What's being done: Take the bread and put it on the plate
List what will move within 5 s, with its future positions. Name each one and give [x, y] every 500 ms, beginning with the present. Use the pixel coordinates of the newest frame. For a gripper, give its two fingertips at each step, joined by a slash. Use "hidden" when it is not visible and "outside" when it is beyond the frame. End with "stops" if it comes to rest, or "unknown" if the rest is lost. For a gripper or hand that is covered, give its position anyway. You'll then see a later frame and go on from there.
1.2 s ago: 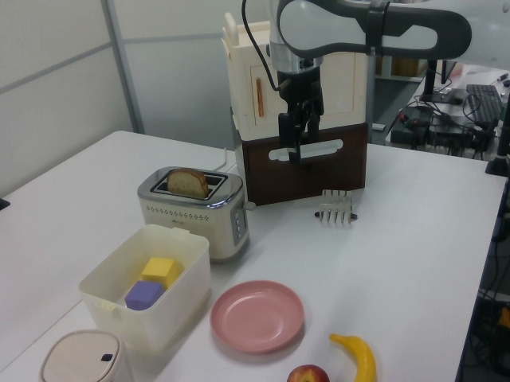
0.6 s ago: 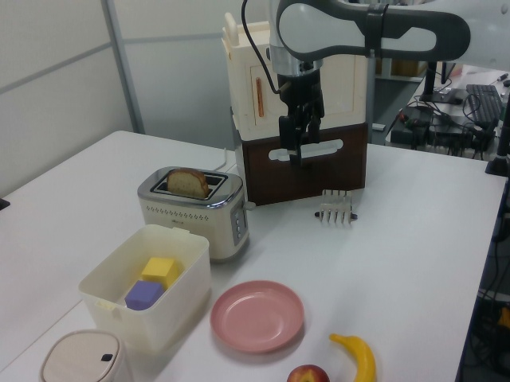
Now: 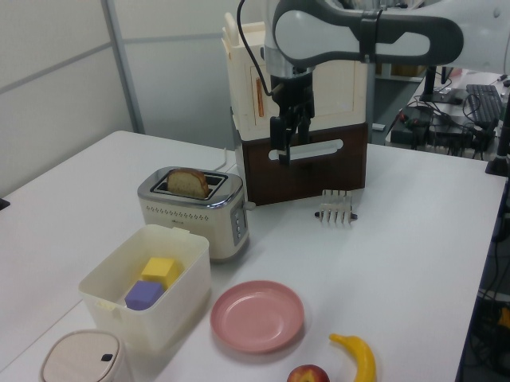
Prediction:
slice of bread: [190, 198] [190, 198] [190, 198] [190, 198] [189, 198] [184, 180] [189, 154] [207, 149] [235, 187] [258, 242] [267, 295]
gripper: [302, 143]/[284, 163] [266, 152]/[247, 172] [237, 156]/[217, 175] [221, 171]/[202, 189] [204, 181]/[198, 187] [197, 172]/[194, 175] [199, 138]/[197, 140] [214, 125]/[212, 127] [239, 164]/[237, 166] [263, 216]/[263, 218] [263, 268]/[263, 271]

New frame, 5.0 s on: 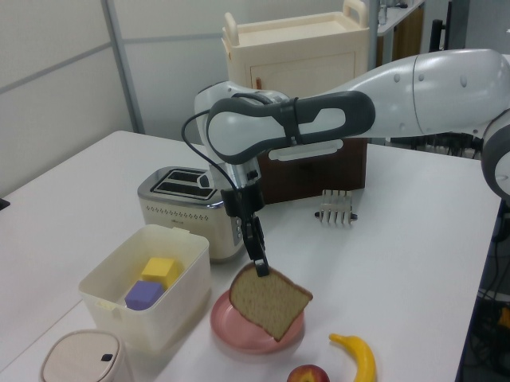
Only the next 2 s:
slice of bread: [268, 300] [255, 303] stops
gripper: [263, 270]/[263, 274] [267, 251]/[267, 269] [278, 226]/[276, 249] [276, 189]/[261, 215] [294, 152]/[271, 174]

